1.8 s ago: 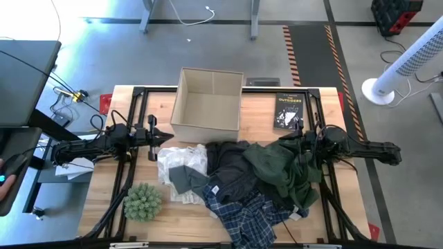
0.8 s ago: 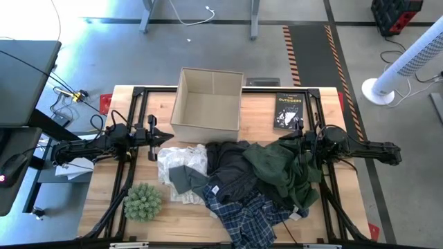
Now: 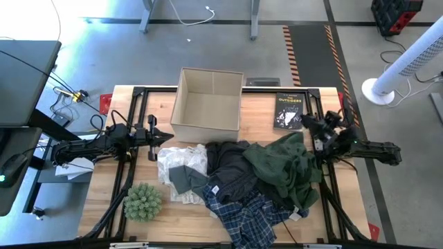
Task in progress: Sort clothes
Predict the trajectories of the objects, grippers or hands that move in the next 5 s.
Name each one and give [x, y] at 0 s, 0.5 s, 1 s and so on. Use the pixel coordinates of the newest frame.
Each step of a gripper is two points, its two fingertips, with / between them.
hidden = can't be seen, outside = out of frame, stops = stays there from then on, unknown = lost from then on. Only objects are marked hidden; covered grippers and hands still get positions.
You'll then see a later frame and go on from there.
dark green garment: [287, 169] [287, 169] [287, 169] [287, 169] [287, 169] [287, 171] [286, 168] [268, 129] [228, 50] [215, 91] [214, 99]
robot's right gripper: [305, 116]/[302, 114] [305, 135]/[302, 129] [280, 138]/[277, 134] [267, 141]/[266, 136] [270, 169]/[273, 158] [271, 176]/[274, 170] [275, 158]/[275, 158] [261, 79]/[262, 79] outside [206, 53]/[206, 53] [211, 102]/[211, 101]

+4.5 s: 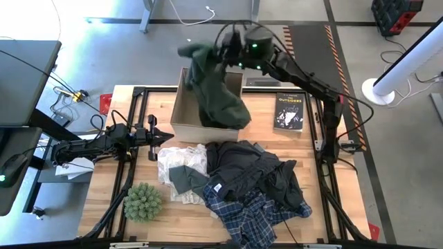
dark green garment: [215, 91] [214, 99] [213, 108] [213, 110] [213, 109] [213, 109] [213, 109] [213, 109] [213, 109] [213, 109] hidden
black garment: [251, 172] [251, 172] [251, 172] [251, 172] [251, 172] [251, 172] [250, 171] [248, 162] [249, 126] [239, 78] [225, 92]
robot's right gripper: [206, 53]/[206, 53] [211, 102]/[211, 101] [201, 107]/[203, 97] [219, 105]/[222, 95] [248, 154]/[246, 141] [260, 174]/[260, 162] [251, 176]/[253, 167] [253, 151]/[253, 150] [261, 82]/[261, 81] [257, 10]/[257, 8] [199, 80]/[200, 79]

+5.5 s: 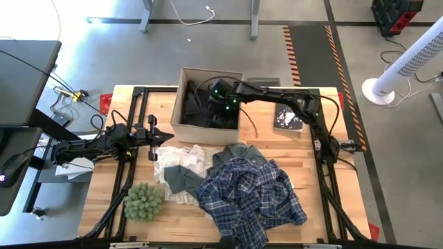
robot's right gripper: [214, 116]/[215, 115] [224, 99]/[226, 93] [255, 113]/[256, 107] [245, 103]/[245, 101] [223, 64]/[223, 64] [208, 98]/[209, 96] [219, 112]/[220, 108] [222, 92]/[224, 88] [240, 130]/[240, 124] [254, 184]/[253, 178] [257, 193]/[256, 182]

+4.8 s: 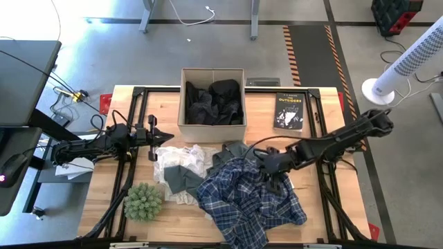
blue plaid shirt: [247, 199] [245, 201] [242, 190] [252, 137] [266, 124] [286, 170] [283, 185] [273, 192] [274, 192] [274, 192] [271, 189]
blue plaid pants: [249, 201] [246, 203] [242, 196] [242, 196] [242, 196] [242, 196] [242, 196] [242, 196] [242, 196] [240, 196] [233, 197]
gray garment: [215, 170] [213, 170] [210, 169] [210, 169] [210, 169] [210, 169] [210, 169] [210, 169] [210, 169] [209, 169] [204, 171]
white garment: [183, 174] [182, 174] [179, 174] [179, 174] [179, 174] [179, 174] [179, 174] [179, 174] [179, 174] [178, 174] [171, 175]
robot's right gripper: [259, 182]/[259, 173] [256, 190]/[256, 184] [249, 161]/[249, 160] [291, 59]/[291, 58] [244, 77]/[244, 76] [278, 153]/[278, 152] [261, 152]/[261, 152] [269, 181]/[268, 174] [265, 159]/[266, 148] [275, 185]/[276, 176] [264, 180]/[268, 170]

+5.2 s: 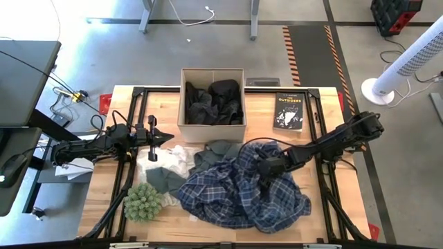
blue plaid shirt: [269, 187] [267, 170] [258, 119] [239, 89] [222, 113] [224, 116] [224, 115] [224, 116] [235, 121] stops
beige fabric bin: [213, 106] [213, 106] [213, 106] [213, 106] [213, 106] [213, 106] [213, 106] [213, 106] [223, 107] stops
robot's right gripper: [260, 175]/[263, 169] [261, 154]/[261, 154] [273, 73]/[274, 73] [213, 35]/[213, 35] [218, 99]/[219, 98] [228, 102]/[230, 97] [223, 79]/[227, 74] [196, 97]/[199, 93] [211, 112]/[214, 108] [235, 113]/[237, 107] [271, 138]/[275, 132]

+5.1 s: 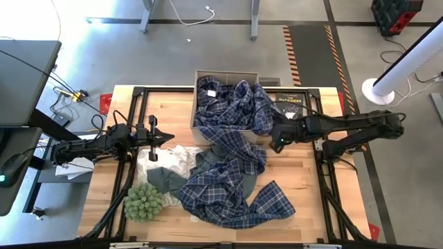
robot's right gripper: [274, 134]/[280, 128] [271, 117]/[278, 112] [268, 88]/[268, 88] [272, 90]/[273, 90] [273, 119]/[279, 114] [264, 106]/[264, 106] [251, 65]/[251, 65] [213, 106]/[213, 106] [220, 113]/[221, 111] [244, 110]/[246, 106] [234, 109]/[236, 103]

